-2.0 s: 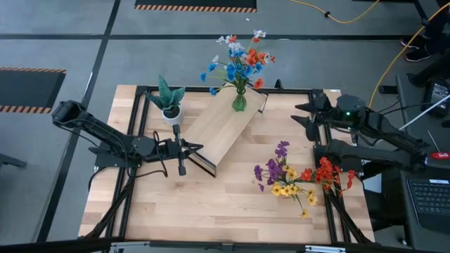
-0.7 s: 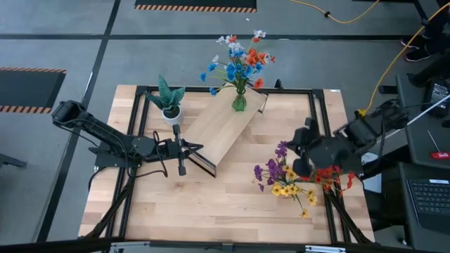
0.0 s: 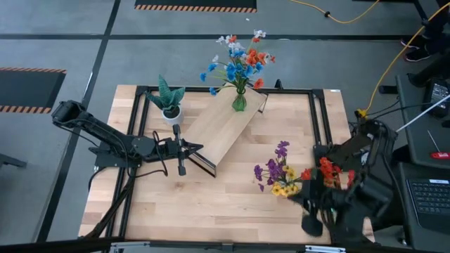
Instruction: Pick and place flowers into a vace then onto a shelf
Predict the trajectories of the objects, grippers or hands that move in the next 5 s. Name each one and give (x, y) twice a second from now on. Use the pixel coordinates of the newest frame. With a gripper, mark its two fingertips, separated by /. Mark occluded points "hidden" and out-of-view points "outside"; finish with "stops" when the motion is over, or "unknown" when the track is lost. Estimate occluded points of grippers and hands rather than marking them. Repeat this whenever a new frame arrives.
robot's right gripper: (288, 196)/(288, 196) (294, 227)/(294, 227) (297, 231)/(297, 230) (291, 227)/(292, 226) (293, 207)/(294, 206) (285, 204)/(294, 196) (281, 193)/(292, 188) (279, 191)/(290, 187) (280, 188)/(292, 184) (277, 183)/(288, 179) (276, 182)/(287, 178)

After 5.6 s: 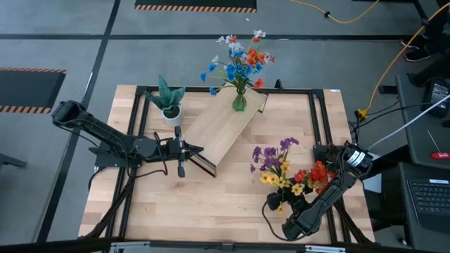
vase with purple, yellow and red flowers: (291, 169) (281, 176) (273, 174) (265, 167) (248, 145) (230, 128) (216, 120) (212, 118) (210, 116) stops
robot's left gripper: (204, 149)/(204, 149) (204, 149)/(204, 149) (204, 150)/(204, 150) (199, 159)/(199, 159) stops
robot's right gripper: (278, 182)/(283, 180) (273, 183)/(278, 180) (264, 188)/(268, 184) (259, 177)/(262, 171) (243, 163)/(245, 156) (227, 140)/(228, 134) (213, 138)/(214, 133) (211, 135)/(212, 129) (211, 135)/(211, 130) stops

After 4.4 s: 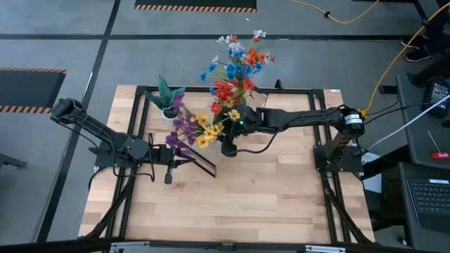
robot's left gripper: (196, 160)/(196, 160) (196, 160)/(196, 160) (196, 160)/(196, 160) (196, 160)/(196, 160) (196, 160)/(196, 160) (196, 160)/(196, 160) (196, 159)/(196, 160) (196, 157)/(196, 158) (196, 157)/(196, 158) (196, 157)/(196, 158) (191, 150)/(191, 150)
robot's right gripper: (210, 138)/(210, 132) (209, 138)/(210, 132) (209, 138)/(209, 131) (210, 138)/(210, 132) (210, 142)/(210, 128) (213, 141)/(214, 125) (219, 138)/(222, 122) (222, 135)/(225, 119) (228, 129)/(232, 113) (239, 124)/(245, 106) (251, 138)/(255, 121)

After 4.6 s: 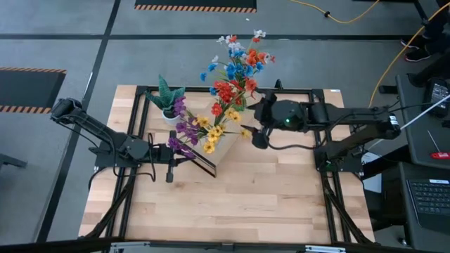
robot's left gripper: (196, 157)/(196, 158) (189, 149)/(189, 149) (177, 139)/(177, 139) (172, 132)/(172, 132) (175, 123)/(175, 123) (174, 116)/(174, 116) stops
robot's right gripper: (241, 125)/(246, 108) (252, 139)/(256, 122) (257, 146)/(260, 131) (259, 148)/(262, 133) (260, 143)/(263, 128) (265, 132)/(268, 117) (272, 135)/(275, 121) (272, 136)/(275, 122) (272, 136)/(275, 122) (279, 158)/(276, 143) (285, 161)/(281, 146)

